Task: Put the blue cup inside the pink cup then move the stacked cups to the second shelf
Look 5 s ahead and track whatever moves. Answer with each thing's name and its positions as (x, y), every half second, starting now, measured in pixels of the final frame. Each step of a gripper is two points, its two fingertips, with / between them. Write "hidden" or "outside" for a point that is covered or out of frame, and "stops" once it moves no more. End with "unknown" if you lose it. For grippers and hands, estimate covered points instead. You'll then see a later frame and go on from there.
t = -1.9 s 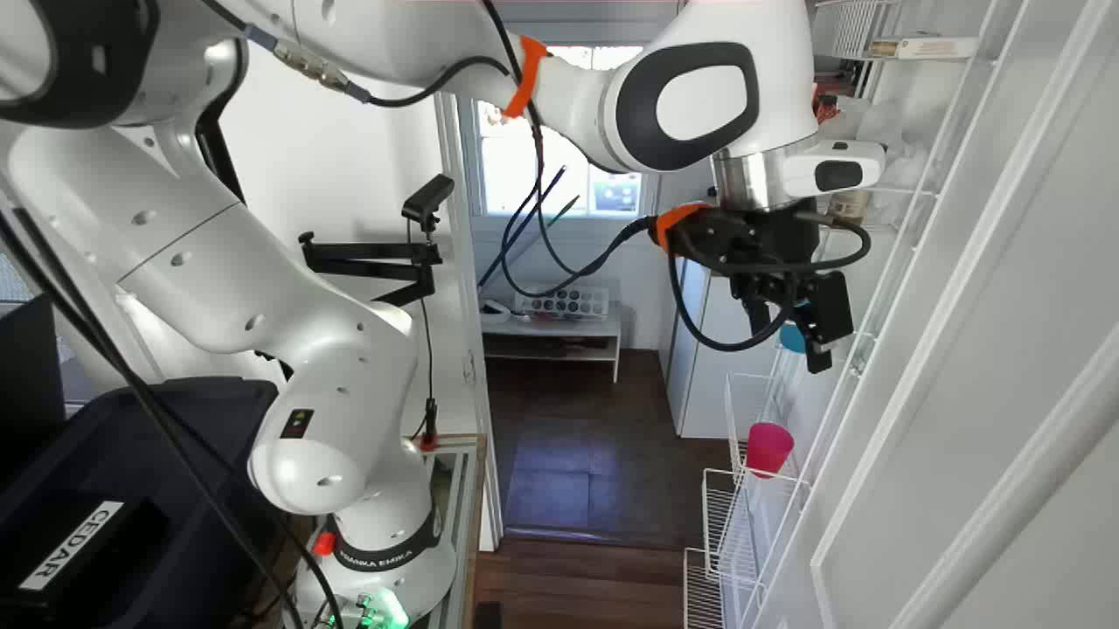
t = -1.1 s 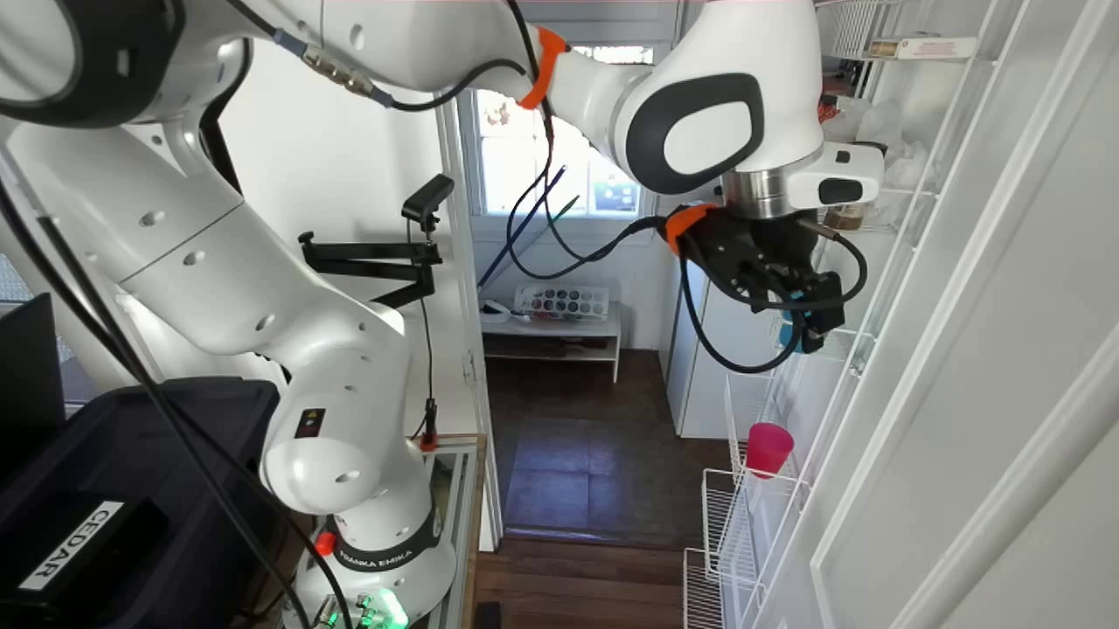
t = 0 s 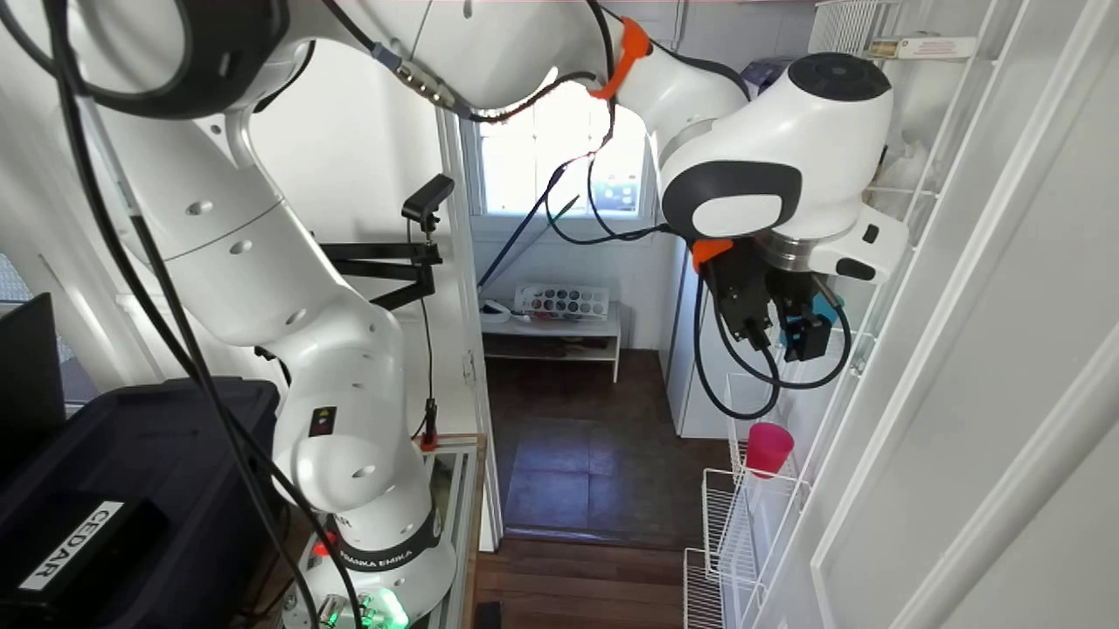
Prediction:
gripper: (793, 358)/(763, 307) (800, 347)/(790, 290) (810, 338)/(811, 292) (808, 329)/(810, 293) (812, 321)/(814, 301) (820, 320)/(821, 316) (820, 333)/(822, 302) (823, 336)/(825, 279) (821, 321)/(821, 286) (819, 322)/(818, 289) (815, 321)/(815, 294)

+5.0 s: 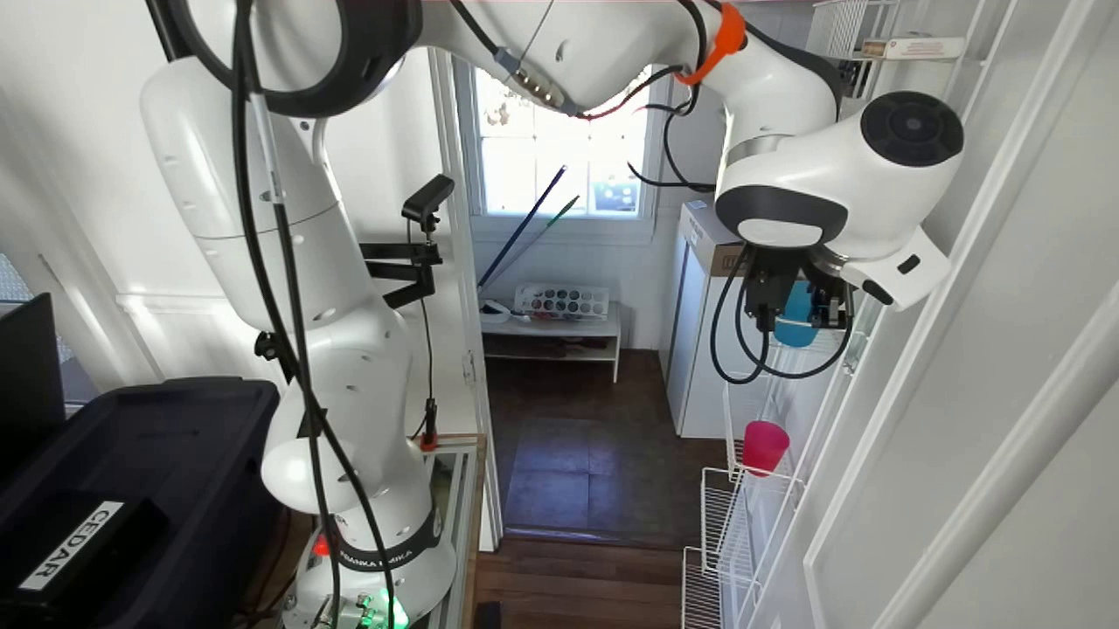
blue plastic cup: (797, 314) (797, 313) (796, 302) (801, 291) (803, 283) hidden hidden hidden hidden (687, 386) hidden
gripper: (815, 321)/(815, 294) (813, 319)/(812, 297) (799, 313)/(798, 298) (805, 311)/(805, 309) (806, 309)/(806, 306) (812, 308)/(812, 305) (799, 314)/(799, 311) (742, 347)/(742, 345) (704, 383)/(704, 381) (694, 399)/(694, 397) (699, 419)/(700, 417)

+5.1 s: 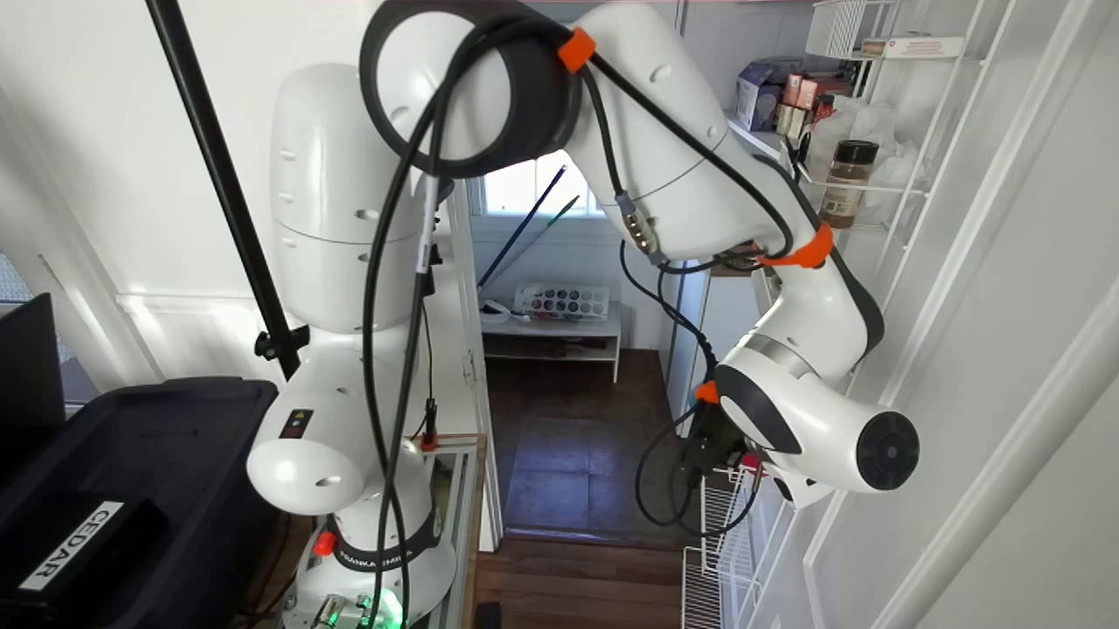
gripper: (711, 422)/(711, 420) (748, 431)/(748, 429) (760, 441)/(760, 439) (765, 447)/(765, 445) (762, 451)/(763, 449) (759, 460)/(763, 442) (757, 470)/(765, 427) (756, 460)/(764, 415) (756, 448)/(760, 425) (759, 449)/(765, 424) (760, 457)/(767, 435)

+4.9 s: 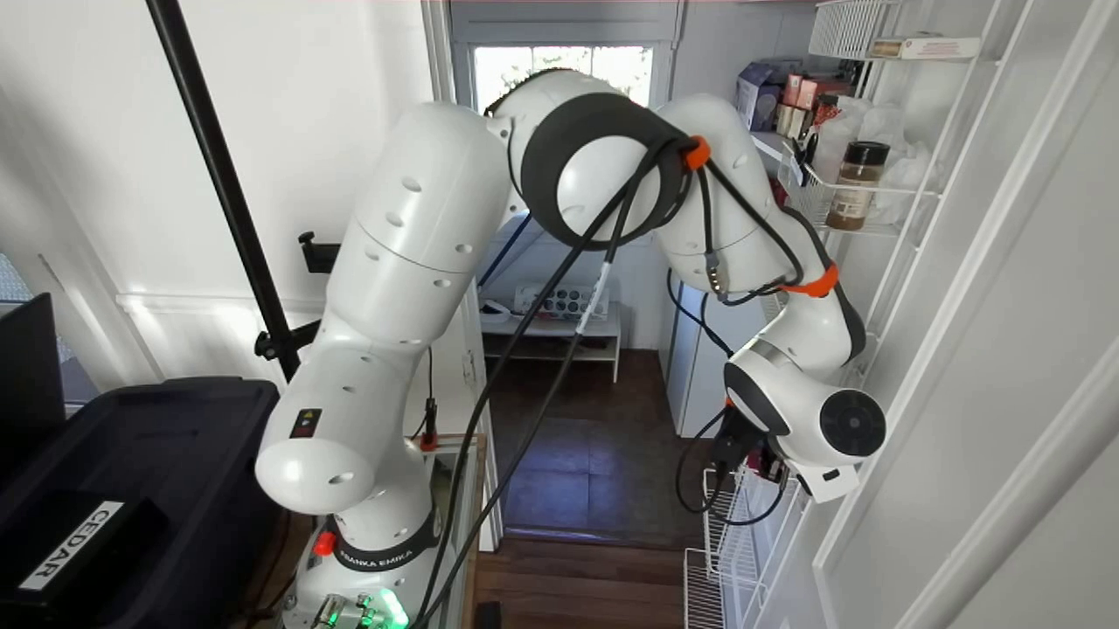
blue plastic cup: hidden hidden hidden hidden hidden hidden hidden (755, 337) (783, 292) (791, 269) (801, 273)
pink plastic cup: (768, 449) hidden hidden hidden hidden (730, 405) (740, 379) (751, 353) (780, 306) (788, 283) (797, 287)
gripper: (760, 456)/(767, 432) (758, 464)/(763, 449) (760, 464)/(761, 461) (770, 460)/(771, 456) (756, 459)/(757, 455) (726, 432)/(727, 428) (725, 426)/(725, 421) (763, 381)/(762, 377) (796, 324)/(794, 320) (807, 296)/(805, 292) (813, 301)/(811, 297)

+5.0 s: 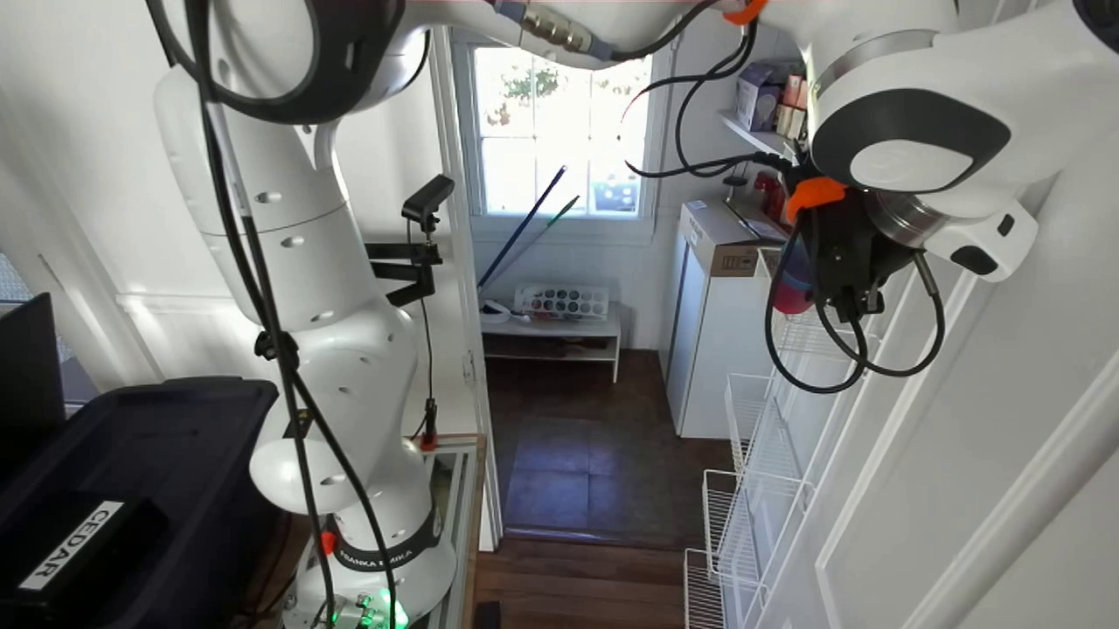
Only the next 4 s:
blue plastic cup: (801, 273) (807, 273) (817, 276) hidden hidden hidden hidden (828, 302) (822, 301)
pink plastic cup: (797, 287) (803, 287) (813, 290) (814, 302) (816, 314) stops
gripper: (813, 301)/(811, 297) (824, 301)/(823, 297) (829, 302)/(828, 298) (823, 315)/(822, 311) (818, 331)/(814, 317) (824, 345)/(814, 301) (839, 347)/(825, 291) (848, 339)/(843, 282) (833, 341)/(840, 281)

